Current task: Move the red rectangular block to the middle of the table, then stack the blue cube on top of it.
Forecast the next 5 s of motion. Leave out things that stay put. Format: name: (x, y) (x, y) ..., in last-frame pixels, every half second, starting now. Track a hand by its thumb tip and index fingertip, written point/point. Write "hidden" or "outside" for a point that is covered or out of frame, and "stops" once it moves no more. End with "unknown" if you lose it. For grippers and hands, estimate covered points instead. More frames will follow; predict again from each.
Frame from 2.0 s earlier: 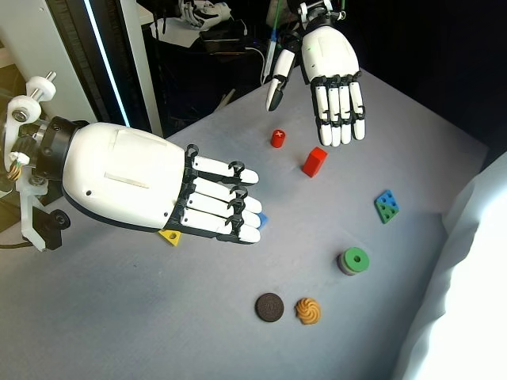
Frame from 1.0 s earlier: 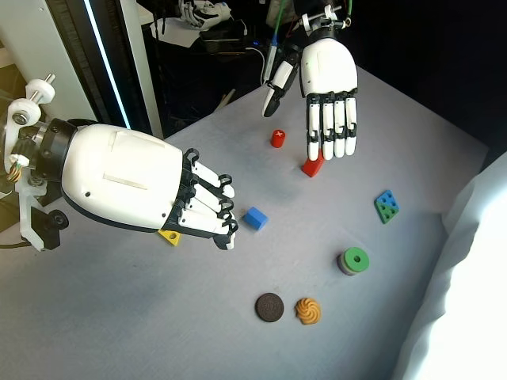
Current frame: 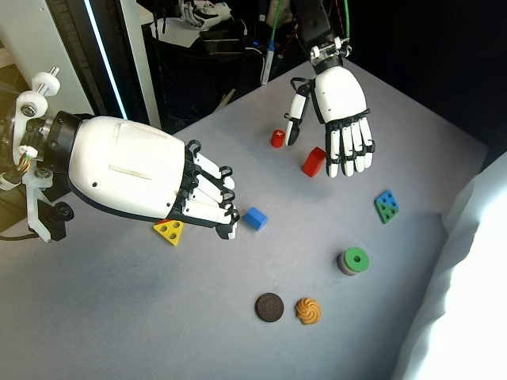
red rectangular block: (314, 161) (314, 161) (314, 161) (314, 161) (313, 161) (313, 161) (312, 161) (313, 161) (314, 160) (308, 163) (292, 170)
right robot hand: (289, 145)/(332, 176) (291, 149)/(329, 178) (295, 153)/(329, 181) (297, 156)/(328, 182) (298, 158)/(326, 183) (299, 159)/(325, 182) (298, 160)/(323, 182) (302, 159)/(319, 179) (303, 159)/(320, 177) (298, 161)/(313, 179) (283, 167)/(296, 186)

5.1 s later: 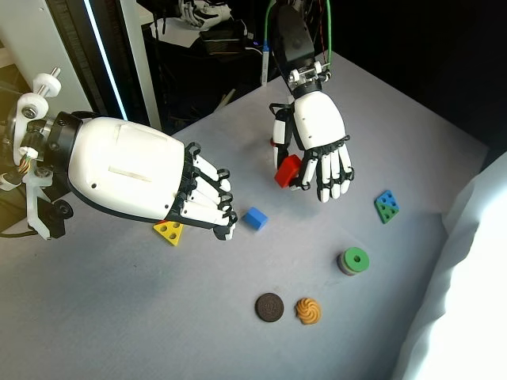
red rectangular block: (288, 171) (285, 176) (285, 180) stops
left robot hand: (190, 172)/(229, 189) (190, 172)/(229, 189) (186, 178)/(223, 194) (184, 188)/(228, 205) (195, 201)/(238, 222) (196, 201)/(239, 222) (198, 202)/(240, 222) (212, 205)/(255, 227) (236, 209)/(280, 234) (250, 209)/(298, 225) (252, 211)/(293, 221)
right robot hand: (280, 168)/(292, 188) (276, 173)/(289, 192) (276, 177)/(289, 196) (277, 178)/(290, 197) (277, 178)/(290, 197) (275, 178)/(292, 199) (273, 179)/(294, 201) (267, 178)/(303, 205) (260, 177)/(317, 211) (263, 167)/(334, 200) (290, 154)/(360, 182)

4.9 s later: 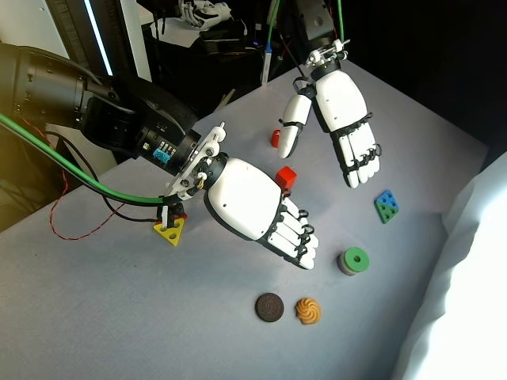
left robot hand: (252, 211)/(295, 222) (251, 211)/(285, 218) (248, 214)/(277, 221) (248, 214)/(270, 220) (256, 206)/(276, 211) (277, 185)/(298, 190) (298, 165)/(320, 169) (307, 153)/(329, 156) (297, 153)/(318, 155) (287, 157)/(307, 161) (284, 162)/(303, 166)
right robot hand: (283, 157)/(353, 187) (320, 143)/(388, 162) (327, 131)/(391, 146) (326, 131)/(387, 147) (327, 131)/(387, 145) (328, 131)/(388, 145) (329, 130)/(388, 144) (330, 130)/(390, 144) (332, 131)/(391, 143) stops

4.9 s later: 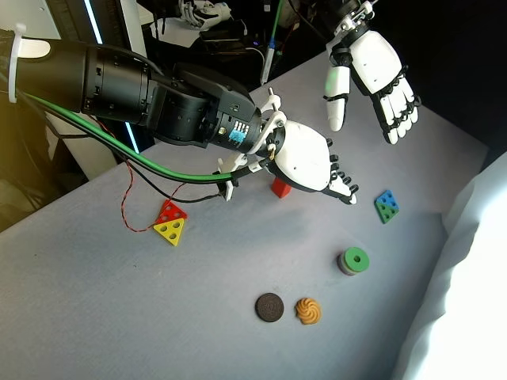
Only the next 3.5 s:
left robot hand: (284, 162)/(303, 166) (284, 162)/(303, 165) (283, 164)/(302, 168) (281, 164)/(307, 168) (280, 164)/(312, 168) (260, 173)/(304, 187) (229, 187)/(288, 218) (198, 201)/(272, 249)

